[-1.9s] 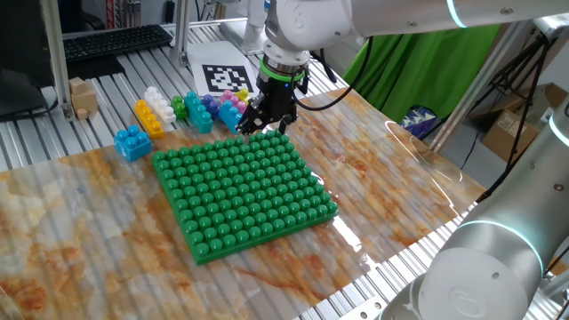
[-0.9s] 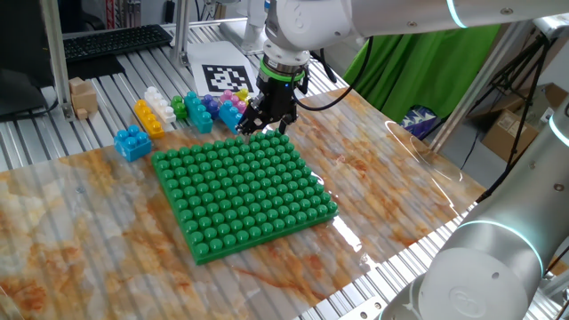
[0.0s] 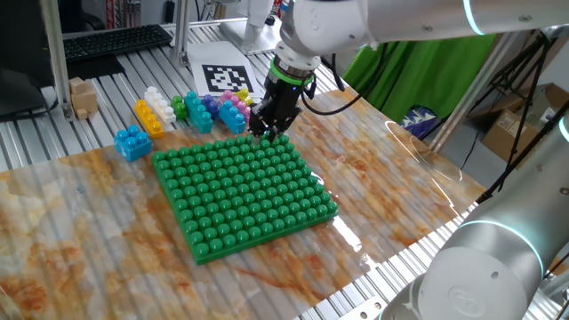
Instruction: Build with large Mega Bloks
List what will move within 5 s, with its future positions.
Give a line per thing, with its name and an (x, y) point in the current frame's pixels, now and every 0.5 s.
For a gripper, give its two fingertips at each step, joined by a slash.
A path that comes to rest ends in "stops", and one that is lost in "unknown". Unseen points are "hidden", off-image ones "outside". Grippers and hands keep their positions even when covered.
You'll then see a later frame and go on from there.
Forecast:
gripper: (252, 143)/(270, 139) (260, 142)/(261, 141) (254, 139)/(254, 139) (252, 134)/(252, 134) (253, 125)/(253, 125) (252, 121)/(252, 121) (251, 119)/(251, 119) (252, 120)/(252, 120) (252, 120)/(252, 120) (251, 119)/(251, 119) (256, 118)/(256, 118)

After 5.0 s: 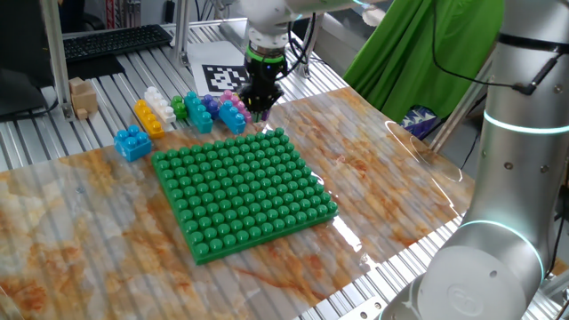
gripper: (254, 120)/(254, 120) (255, 111)/(255, 111) (255, 106)/(255, 106) (255, 97)/(255, 97) (256, 92)/(261, 91) (257, 96)/(265, 93) (254, 101)/(267, 95) (255, 105)/(268, 99) (254, 110)/(267, 103) (254, 113)/(267, 106) (257, 111)/(263, 107)

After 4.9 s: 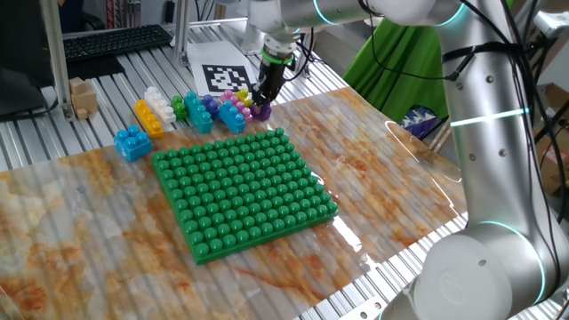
small purple block: (261, 110) (262, 104) (263, 102) (262, 104) (259, 108) (257, 110) (257, 111) (261, 118) (265, 127) (270, 136) (271, 137)
gripper: (257, 111)/(263, 107) (258, 106)/(264, 103) (258, 101)/(265, 99) (258, 103)/(265, 101) (253, 109)/(261, 107) (252, 110)/(260, 109) (253, 112)/(261, 111) (252, 111)/(261, 110) (259, 122)/(268, 121) (265, 134)/(273, 133) (265, 136)/(273, 135)

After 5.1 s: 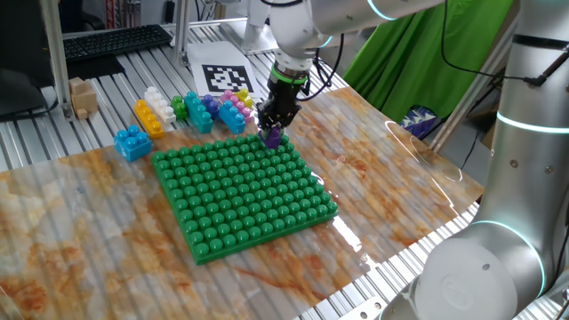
small purple block: (271, 137) (272, 141) (272, 144) (272, 146) stops
gripper: (265, 137)/(274, 135) (266, 140)/(275, 138) (267, 142)/(275, 141) (267, 144)/(275, 142) (266, 145)/(274, 144) (266, 146)/(274, 145) (266, 147)/(274, 146) (265, 148)/(274, 147) (266, 148)/(274, 147) (265, 147)/(275, 145) (261, 141)/(282, 137)

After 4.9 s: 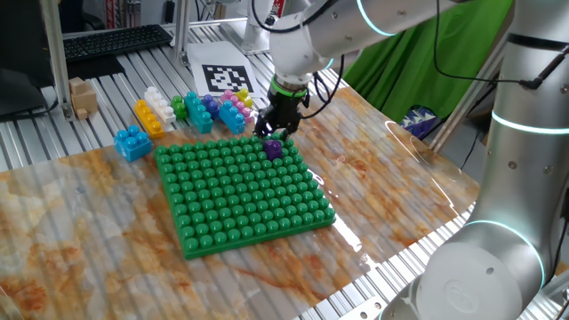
gripper: (262, 142)/(279, 139) (258, 131)/(287, 126) (252, 116)/(270, 114) (244, 110)/(257, 109) (233, 108)/(252, 106) (232, 105)/(251, 104) (234, 106)/(248, 105) (234, 106)/(247, 105) (231, 108)/(248, 107) (225, 111)/(249, 110) (224, 114)/(246, 113)

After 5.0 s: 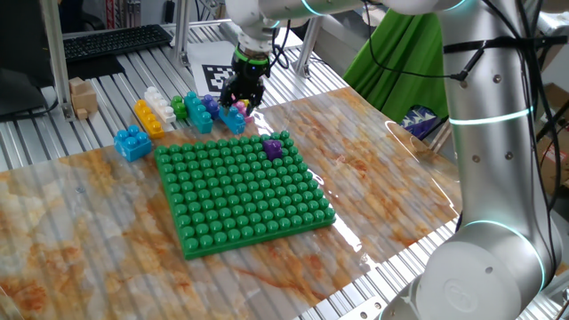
narrow light blue block: (232, 117) (232, 117) (233, 118) (232, 117) (234, 111) (241, 116) (247, 123) (248, 128) (248, 130) stops
gripper: (223, 113)/(248, 112) (224, 115)/(242, 114) (223, 116)/(241, 115) (227, 119)/(236, 118) (228, 112)/(237, 112) (235, 111)/(244, 111) (242, 121)/(252, 121) (242, 127)/(252, 128) stops

